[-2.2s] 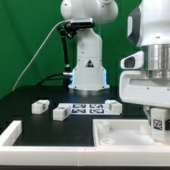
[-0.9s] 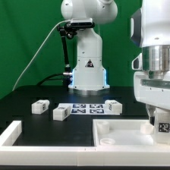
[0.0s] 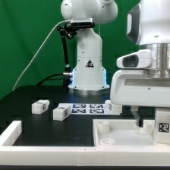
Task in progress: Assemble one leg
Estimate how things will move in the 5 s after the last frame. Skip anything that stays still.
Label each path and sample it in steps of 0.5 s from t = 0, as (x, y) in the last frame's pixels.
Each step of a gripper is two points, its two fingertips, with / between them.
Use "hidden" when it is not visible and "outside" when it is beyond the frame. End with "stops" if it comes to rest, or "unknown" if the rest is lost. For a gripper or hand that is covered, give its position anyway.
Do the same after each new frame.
gripper: (143, 127)/outside (156, 127)/outside (155, 127)/(168, 128) (156, 127)/(167, 129) (158, 127)/(163, 130) (156, 125)/(164, 131) (150, 125)/outside (148, 126)/outside (150, 127)/outside (155, 127)/(168, 128) (156, 127)/(168, 129)

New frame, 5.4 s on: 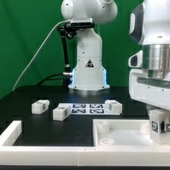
gripper: (157, 126)/(165, 130) (159, 127)/(165, 131) (150, 124)/outside (145, 126)/outside (144, 127)/outside (152, 128)/(166, 129) (152, 128)/(165, 130) (155, 128)/(162, 131) (157, 128)/(161, 132) (149, 126)/(168, 134) (146, 125)/outside

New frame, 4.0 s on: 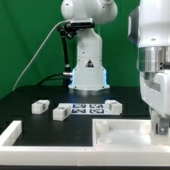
gripper: (157, 128)/(161, 132) (149, 126)/(168, 134) (146, 125)/outside (145, 124)/outside (151, 124)/outside (151, 124)/(166, 126) (154, 123)/(164, 126) (157, 123)/(161, 127) (157, 122)/(162, 128) (153, 122)/outside (148, 122)/outside

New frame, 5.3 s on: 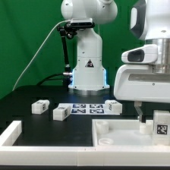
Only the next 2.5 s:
white table leg with markers: (161, 128) (161, 128) (162, 128) (149, 127) (141, 127) (142, 127)
white square tabletop: (130, 135) (130, 135) (131, 135) (124, 133) (119, 132) (120, 133)
gripper: (146, 122)/outside (153, 123)/outside (155, 123)/(168, 125) (142, 122)/(155, 125) (133, 121)/(151, 126) (130, 120)/(154, 128)

